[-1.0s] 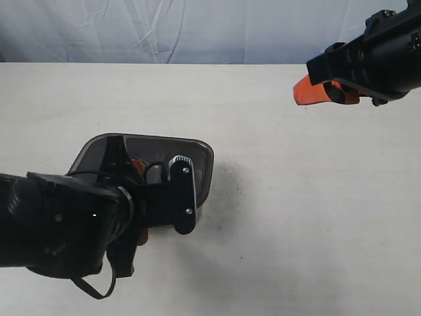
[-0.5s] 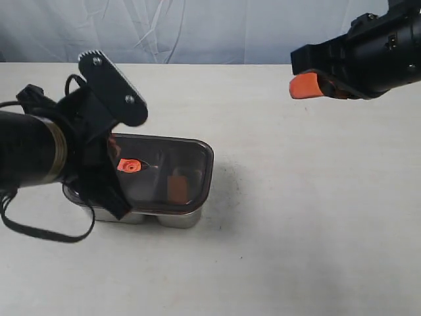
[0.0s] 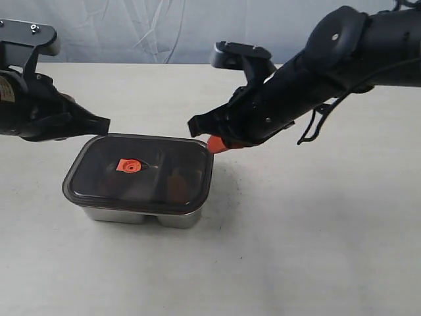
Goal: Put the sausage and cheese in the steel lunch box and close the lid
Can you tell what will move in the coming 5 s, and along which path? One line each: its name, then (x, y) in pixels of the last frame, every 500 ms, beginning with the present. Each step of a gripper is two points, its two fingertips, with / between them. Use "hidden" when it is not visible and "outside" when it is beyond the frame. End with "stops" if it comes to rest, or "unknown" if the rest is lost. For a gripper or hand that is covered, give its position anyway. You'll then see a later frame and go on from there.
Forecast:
robot's left gripper: (87, 122)/(87, 122) (114, 162)/(114, 162) (118, 174)/(118, 175) (122, 174)/(123, 174) (123, 177)/(124, 177) (123, 176)/(123, 176) (80, 108)/(80, 108) outside outside stops
robot's right gripper: (210, 147)/(210, 147) (192, 164)/(192, 164) (190, 173)/(190, 173) (188, 179)/(188, 179) (188, 180)/(188, 180) (189, 180)/(189, 180) (227, 106)/(227, 106) (318, 143)/(318, 143) (390, 115)/(390, 115) outside outside

